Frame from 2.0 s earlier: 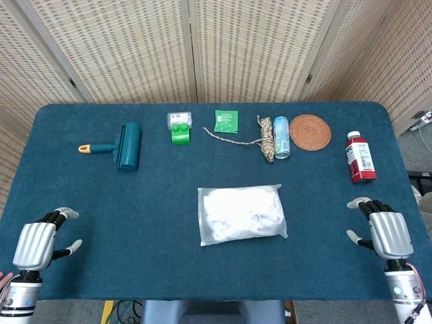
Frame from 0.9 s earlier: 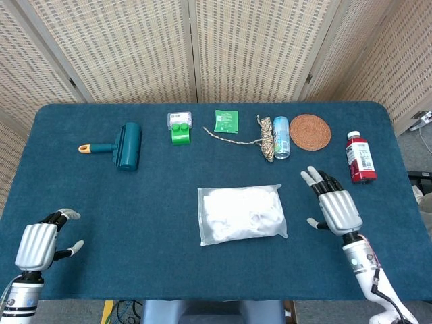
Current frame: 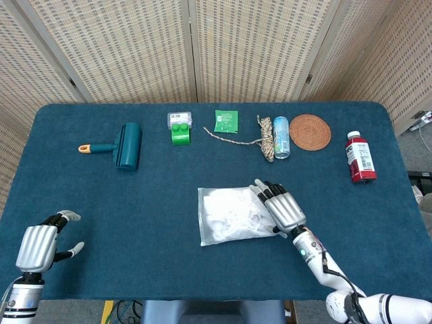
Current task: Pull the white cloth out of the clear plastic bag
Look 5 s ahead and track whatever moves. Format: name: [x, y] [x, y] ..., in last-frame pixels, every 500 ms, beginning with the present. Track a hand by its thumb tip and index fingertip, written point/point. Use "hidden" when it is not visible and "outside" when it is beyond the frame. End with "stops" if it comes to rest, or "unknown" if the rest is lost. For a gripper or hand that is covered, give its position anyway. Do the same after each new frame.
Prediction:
clear plastic bag: [242, 215] [240, 215] [234, 214] [232, 212] [236, 198] [234, 192] [228, 195] [224, 196] [219, 196] [214, 195] [210, 196]
white cloth: [242, 214] [240, 215] [235, 213] [232, 211] [234, 199] [232, 193] [226, 195] [221, 196] [216, 196] [211, 196] [207, 196]
left robot hand: [84, 244]/[80, 218] [84, 244]/[80, 219] [85, 245]/[82, 220] [87, 246]/[84, 221] [92, 240]/[89, 215] [107, 227]/[106, 193] [126, 214]/[128, 179] [139, 209]/[143, 178] [143, 207]/[147, 175] [151, 210]/[156, 177] [161, 214]/[168, 181]
right robot hand: [271, 229]/[250, 186] [262, 229]/[242, 192] [256, 226]/[240, 198] [252, 221]/[239, 199] [258, 212]/[243, 189] [259, 207]/[243, 183] [255, 206]/[240, 187] [253, 206]/[237, 188] [249, 205]/[233, 188] [244, 204]/[228, 188] [240, 204]/[224, 188]

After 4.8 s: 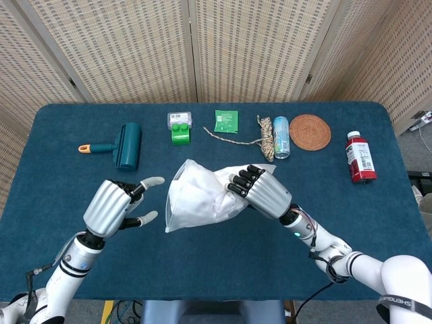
clear plastic bag: [211, 195] [207, 196] [205, 198] [203, 199] [202, 200] [200, 201] [201, 200] [186, 211] [170, 220] [157, 223] [150, 222]
white cloth: [209, 196] [205, 197] [203, 198] [202, 200] [201, 200] [200, 201] [198, 200] [183, 210] [167, 219] [154, 222] [147, 221]
left robot hand: [157, 213]/[164, 180] [165, 215]/[174, 181] [167, 219]/[175, 185] [169, 221]/[176, 190] [169, 216]/[175, 193] [167, 215]/[173, 194] [165, 215]/[171, 196] [160, 217]/[166, 197] [153, 220]/[159, 199] [139, 220]/[144, 200] [124, 223]/[129, 203]
right robot hand: [242, 204]/[225, 188] [238, 204]/[221, 188] [234, 204]/[217, 189] [232, 205]/[215, 190] [232, 205]/[214, 190] [230, 205]/[213, 190] [233, 205]/[214, 186] [234, 203]/[212, 178] [234, 204]/[212, 178] [228, 210]/[211, 190] [219, 212]/[201, 196]

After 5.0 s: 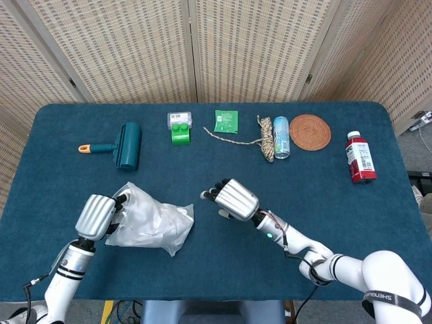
clear plastic bag: [150, 222] [149, 222] [148, 222] [148, 222] [147, 223] [146, 223] [146, 223] [151, 221] [163, 216] [174, 209] [186, 203]
white cloth: [147, 221] [146, 221] [145, 221] [145, 222] [144, 222] [144, 223] [143, 223] [146, 221] [155, 216] [160, 209] [160, 203]
left robot hand: [124, 223]/[129, 203] [122, 224]/[127, 205] [120, 225]/[125, 206] [119, 225]/[124, 206] [118, 226]/[122, 207] [117, 227]/[121, 207] [117, 227]/[121, 208] [116, 227]/[119, 209] [119, 224]/[121, 205] [117, 221]/[119, 202] [110, 219]/[111, 198]
right robot hand: [219, 212]/[201, 196] [211, 214]/[193, 199] [205, 216]/[187, 202] [200, 215]/[183, 202] [194, 214]/[179, 202] [189, 214]/[176, 203] [188, 213]/[175, 203] [192, 211]/[181, 201] [205, 205]/[194, 195] [218, 200]/[208, 190] [231, 195]/[222, 185]

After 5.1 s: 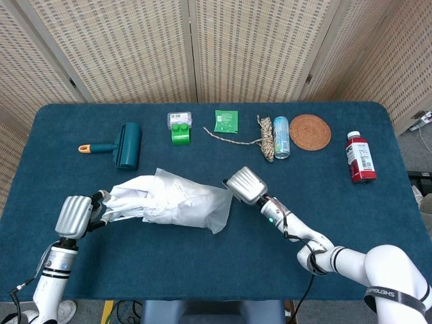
clear plastic bag: [188, 202] [209, 201] [238, 202] [250, 198] stops
white cloth: [160, 202] [153, 200] [156, 215] [159, 215] [157, 215] stops
left robot hand: [109, 219]/[109, 198] [103, 217]/[103, 197] [108, 217]/[109, 196] [111, 215]/[113, 195] [108, 210]/[111, 180] [101, 213]/[95, 169] [87, 223]/[89, 177] [91, 222]/[96, 178] [108, 223]/[115, 180] [102, 222]/[104, 178] [73, 222]/[66, 178]
right robot hand: [234, 194]/[225, 184] [254, 189]/[246, 179] [281, 187]/[273, 176] [295, 186]/[288, 172] [298, 188]/[284, 148] [306, 190]/[294, 146] [325, 194]/[317, 148] [318, 195]/[310, 149] [313, 192]/[304, 146] [318, 192]/[311, 145] [342, 206]/[339, 158]

